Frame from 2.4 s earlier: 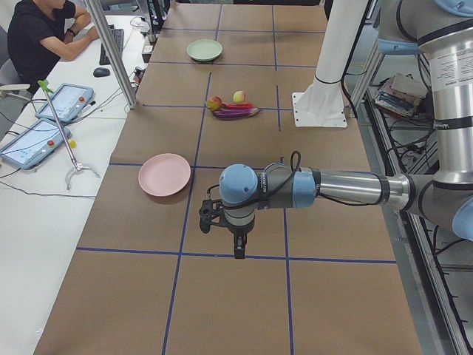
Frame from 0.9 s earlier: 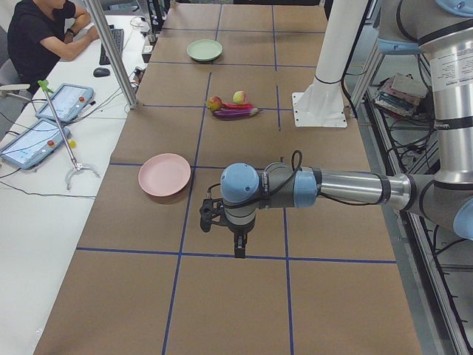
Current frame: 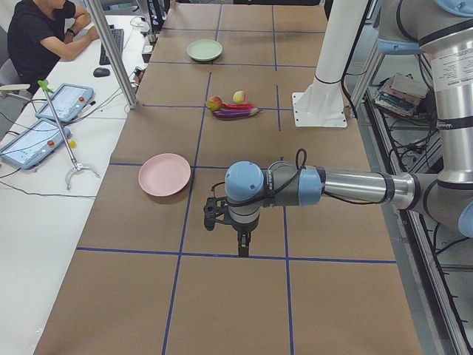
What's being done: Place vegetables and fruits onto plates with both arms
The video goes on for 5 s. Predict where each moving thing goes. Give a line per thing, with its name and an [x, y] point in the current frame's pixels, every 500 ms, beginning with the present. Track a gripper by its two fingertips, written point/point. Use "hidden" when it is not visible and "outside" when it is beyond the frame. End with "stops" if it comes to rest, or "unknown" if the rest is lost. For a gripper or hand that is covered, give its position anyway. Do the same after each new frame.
yellow-pink peach: [239, 97] [239, 97] [239, 97] [239, 97] [239, 97] [240, 96] [240, 88] [241, 81] [224, 59] [206, 39] [200, 42]
robot's left gripper: [244, 251]/[245, 224] [244, 251]/[245, 224] [244, 251]/[245, 223] [244, 251]/[245, 223] [244, 251]/[245, 223] [244, 251]/[245, 223] [244, 251]/[245, 223] [240, 243]/[243, 216] [224, 214]/[235, 192] [219, 162]/[229, 143] [236, 121]/[240, 105]
robot's right gripper: [250, 6]/[248, 1] [246, 16]/[242, 11] [237, 41]/[237, 37] [240, 73]/[242, 68] [235, 92]/[240, 84] [235, 100]/[240, 90] [238, 104]/[242, 95] [239, 91]/[242, 83] [229, 63]/[230, 54] [207, 45]/[208, 36] [199, 42]/[200, 34]

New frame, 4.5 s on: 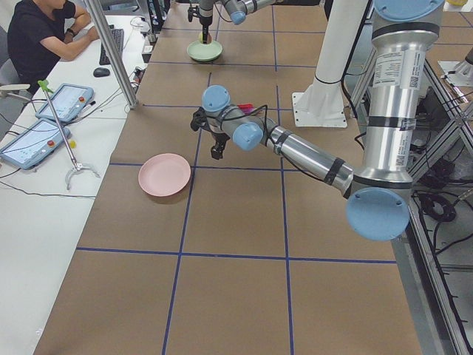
yellow-pink peach: [205, 38] [199, 42] [195, 44] stops
purple eggplant: [236, 113] [236, 113] [236, 113] [236, 113] [236, 113] [220, 111] [191, 129] [157, 160] [154, 172] [154, 180] [154, 180]
robot's left gripper: [220, 158]/[230, 139] [237, 120]/[241, 104] [237, 119]/[236, 105] [237, 122]/[236, 109] [237, 120]/[237, 112] [227, 114]/[226, 108] [188, 130]/[187, 124] [157, 167]/[157, 162] [152, 178]/[153, 173] [153, 178]/[155, 165] [161, 168]/[161, 153]
robot's right gripper: [206, 44]/[207, 36] [199, 42]/[199, 34] [197, 42]/[197, 33] [197, 41]/[197, 33] [197, 41]/[197, 32] [200, 46]/[203, 40] [212, 65]/[218, 60] [216, 81]/[226, 77] [215, 90]/[227, 85] [209, 97]/[222, 92] [207, 103]/[220, 98]

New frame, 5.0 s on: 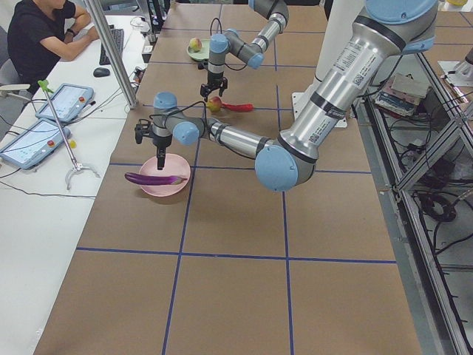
red-green pomegranate: [214, 104] hidden hidden hidden [197, 54] [201, 48] [206, 44] [209, 44] [212, 44] stops
red chili pepper: [238, 107] [238, 107] [238, 107] [238, 107] [238, 107] [238, 107] [233, 110] [216, 118] [200, 126] [186, 141] [174, 159]
robot's left gripper: [160, 169]/[161, 154] [175, 150]/[173, 134] [200, 128]/[199, 112] [225, 115]/[225, 100] [231, 107]/[233, 94] [232, 111]/[235, 100] [234, 113]/[236, 105] [233, 108]/[233, 106] [201, 125]/[201, 123] [168, 156]/[167, 153] [161, 162]/[161, 152]
robot's right gripper: [207, 102]/[220, 97] [209, 106]/[222, 101] [203, 98]/[214, 94] [193, 74]/[202, 69] [193, 55]/[200, 48] [199, 49]/[205, 42] [203, 48]/[209, 41] [203, 47]/[209, 39] [211, 40]/[217, 33] [214, 38]/[219, 31] [215, 36]/[221, 30]

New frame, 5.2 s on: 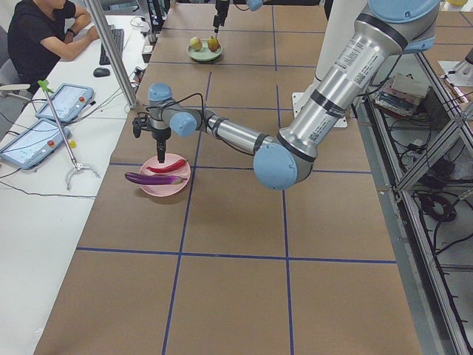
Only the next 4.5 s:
robot's left gripper: [162, 163]/[163, 149] [172, 183]/[180, 166] [182, 217]/[194, 196] [204, 247]/[214, 222] [207, 245]/[214, 219] [212, 240]/[218, 214] [221, 238]/[228, 212] [224, 237]/[231, 211] [231, 242]/[237, 216] [232, 246]/[238, 220]
robot's right gripper: [217, 34]/[222, 27] [224, 13]/[227, 7] outside outside outside outside outside [254, 0]/outside [251, 1]/outside [249, 1]/outside

